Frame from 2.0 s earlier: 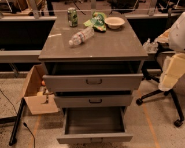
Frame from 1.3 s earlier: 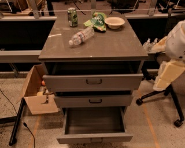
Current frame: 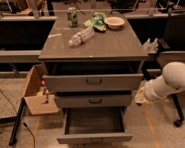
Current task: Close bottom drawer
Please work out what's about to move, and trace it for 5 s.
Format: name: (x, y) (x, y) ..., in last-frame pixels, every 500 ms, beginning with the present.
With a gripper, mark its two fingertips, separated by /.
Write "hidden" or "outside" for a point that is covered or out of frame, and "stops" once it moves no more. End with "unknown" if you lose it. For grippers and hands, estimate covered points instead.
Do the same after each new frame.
robot gripper with yellow fingers: (136, 98)/(136, 102) (134, 101)/(135, 105) (133, 110)/(133, 114) (129, 121)/(130, 125) (128, 125)/(129, 128) (126, 129)/(127, 133) (124, 136)/(124, 138) (122, 139)/(122, 142) (121, 143)/(121, 145) (120, 141)/(119, 144) (119, 139)/(118, 141)

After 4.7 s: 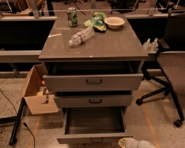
gray drawer with black handle: (95, 125) (95, 125) (95, 123) (94, 120) (94, 117) (94, 115) (94, 113) (94, 111) (94, 110) stops
robot gripper with yellow fingers: (119, 140)/(119, 143) (119, 138)/(118, 140) (118, 136)/(117, 138) (117, 132)/(116, 134) (117, 128)/(116, 130) (117, 123)/(116, 125) (117, 120)/(116, 122) (118, 118)/(117, 120) (117, 116)/(116, 118) (117, 115)/(116, 117) (118, 117)/(117, 119)

